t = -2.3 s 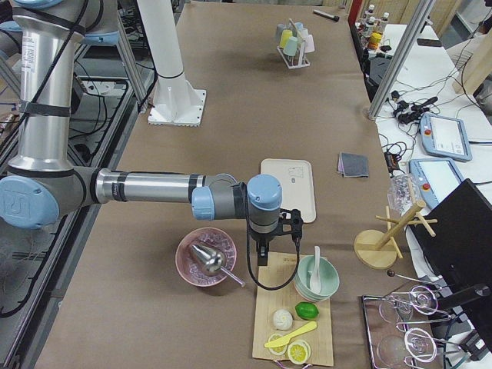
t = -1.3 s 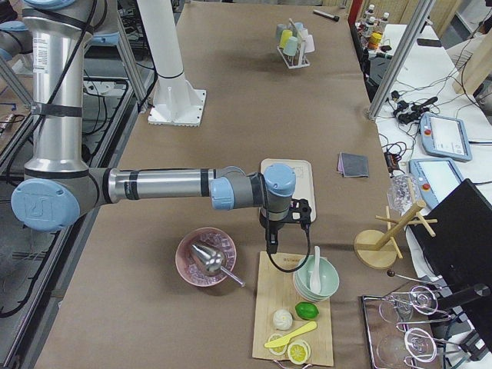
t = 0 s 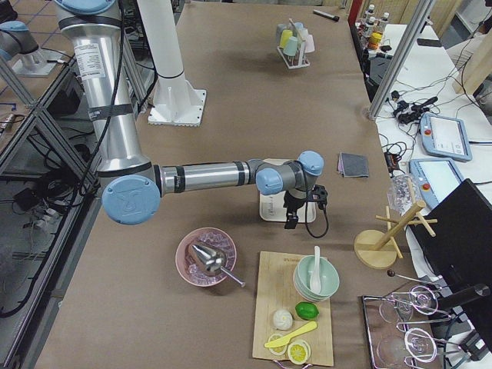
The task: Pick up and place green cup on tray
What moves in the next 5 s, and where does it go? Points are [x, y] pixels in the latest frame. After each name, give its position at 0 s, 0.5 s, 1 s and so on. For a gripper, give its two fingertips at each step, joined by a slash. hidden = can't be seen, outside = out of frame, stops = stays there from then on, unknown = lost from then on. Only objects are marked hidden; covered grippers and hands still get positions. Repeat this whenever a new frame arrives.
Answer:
cream rectangular tray: [288, 190] [288, 190] [288, 190] [288, 190] [288, 190] [288, 191] [288, 189] [289, 185] [290, 181] [290, 167] [289, 142]
robot's left gripper: outside outside outside outside outside/[275, 5] [274, 18]/[270, 25] [277, 26]/[264, 35] [276, 32]/[261, 39] [281, 32]/[268, 34] [283, 41]/[271, 39] [285, 48]/[275, 44]
robot's right gripper: [286, 209]/[287, 228] [283, 214]/[284, 232] [284, 218]/[285, 234] [286, 220]/[287, 235] [286, 220]/[287, 232] [286, 223]/[287, 228] [286, 223]/[287, 226] [287, 222]/[287, 224] [290, 214]/[290, 215] [294, 199]/[294, 200] [301, 169]/[301, 170]

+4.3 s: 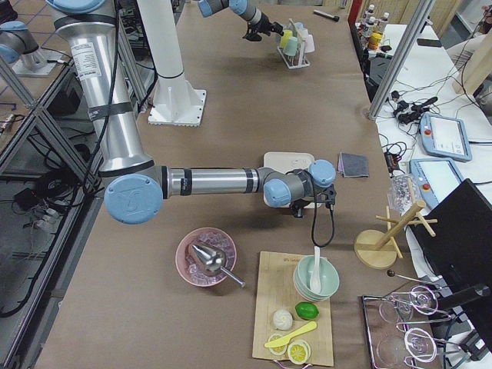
cream rectangular tray: [291, 179] [290, 154] [289, 129] [287, 107] [276, 99] [267, 92] [267, 96] [266, 100] stops
robot's left gripper: [283, 36]/[271, 36] [284, 45]/[273, 43] [286, 49]/[277, 44] [288, 48]/[279, 42] [290, 49]/[281, 43] [291, 50]/[282, 43] [293, 51]/[284, 44] [295, 52]/[286, 45] stops
robot's right gripper: [292, 208]/[292, 209] [299, 186]/[299, 188] [297, 151]/[297, 152] [285, 126]/[285, 127] [271, 113]/[271, 114] [265, 112]/[265, 113] [264, 117]/[264, 118] [265, 119]/[265, 120] [273, 114]/[271, 124] [281, 120]/[280, 136] [275, 144]/[276, 163]

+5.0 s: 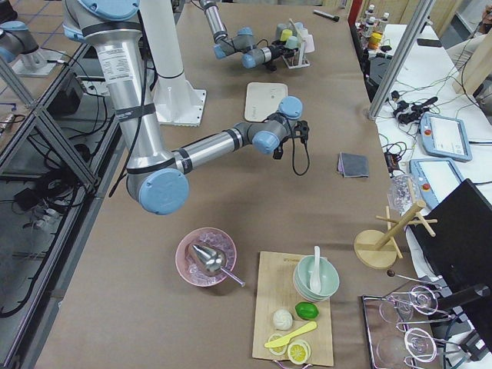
pale green cup: [291, 45] [292, 44] [293, 43] [294, 35] [295, 22] [292, 22] [287, 40] [282, 58] [279, 75] [277, 85] [274, 88]
robot's left gripper: [298, 50]/[289, 43] [298, 51]/[289, 44] [298, 50]/[290, 44] [299, 43]/[292, 38] [300, 27]/[294, 21] [301, 16]/[296, 17] [301, 27]/[295, 37] [292, 54]/[283, 64] [285, 76]/[275, 81] [282, 89]/[272, 93] [274, 96]/[264, 100]
robot's right gripper: [275, 142]/[276, 161] [278, 170]/[280, 191] [279, 201]/[282, 224] [273, 220]/[274, 246] [264, 231]/[264, 258] [260, 236]/[258, 265] [255, 241]/[253, 270] [251, 248]/[247, 277] stops

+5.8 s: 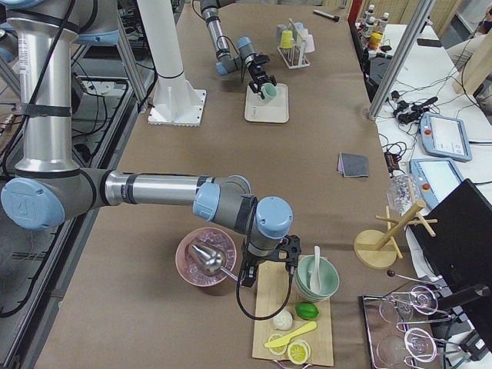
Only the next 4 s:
robot's left gripper: [275, 96]/[264, 100] [275, 94]/[263, 98] [276, 91]/[261, 95] [286, 81]/[272, 86] [315, 61]/[304, 72] [327, 31]/[321, 40] [311, 13]/[311, 19] [297, 0]/[300, 5] outside

